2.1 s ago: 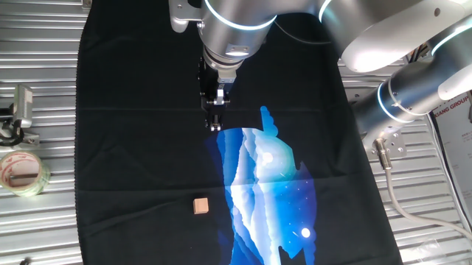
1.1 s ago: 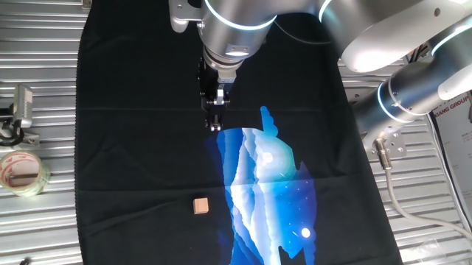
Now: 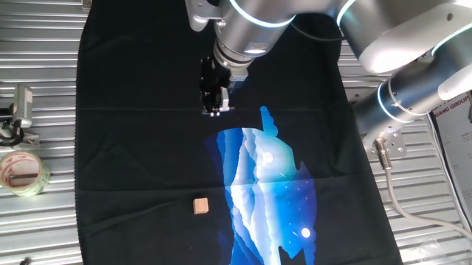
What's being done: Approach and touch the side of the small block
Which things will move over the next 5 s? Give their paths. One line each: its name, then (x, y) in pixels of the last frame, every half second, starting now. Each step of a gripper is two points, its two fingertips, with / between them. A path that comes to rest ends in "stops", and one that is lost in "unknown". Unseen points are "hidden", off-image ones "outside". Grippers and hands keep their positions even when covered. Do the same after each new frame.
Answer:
gripper: (205, 114)/(202, 100) (205, 107)/(205, 107) (203, 113)/(203, 113) (202, 119)/(202, 119) (202, 124)/(202, 124) (202, 129)/(202, 129) (202, 135)/(202, 135) (202, 141)/(202, 141) (202, 145)/(202, 145) (201, 147)/(201, 147) (199, 149)/(199, 149)

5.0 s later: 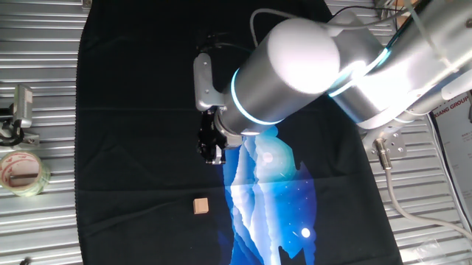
gripper: (199, 149)/(199, 149) (200, 149)/(200, 149) (200, 149)/(200, 149) (201, 148)/(201, 148) (200, 149)/(200, 149) (200, 149)/(200, 149) (201, 149)/(201, 149) (201, 149)/(201, 149) (201, 149)/(201, 149) (201, 150)/(201, 150) (197, 158)/(197, 158)

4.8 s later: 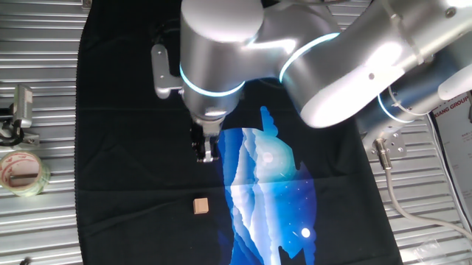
gripper: (200, 153)/(200, 153) (197, 160)/(197, 160) (197, 165)/(197, 165) (197, 168)/(197, 168) (197, 172)/(197, 172) (196, 176)/(196, 176) (197, 179)/(197, 179) (197, 181)/(197, 181) (197, 185)/(197, 185) stops

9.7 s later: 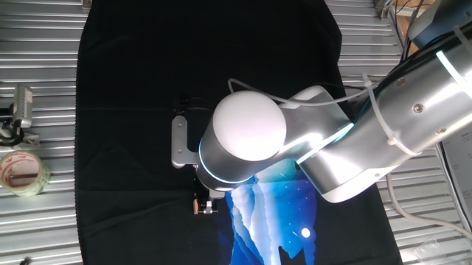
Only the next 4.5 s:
gripper: (198, 195)/(198, 195) (198, 196)/(198, 196) (198, 196)/(198, 196) (198, 196)/(198, 196) (198, 196)/(198, 196) (198, 188)/(198, 188) (201, 180)/(201, 180) (210, 181)/(210, 181) (224, 171)/(224, 171) (226, 171)/(226, 171)

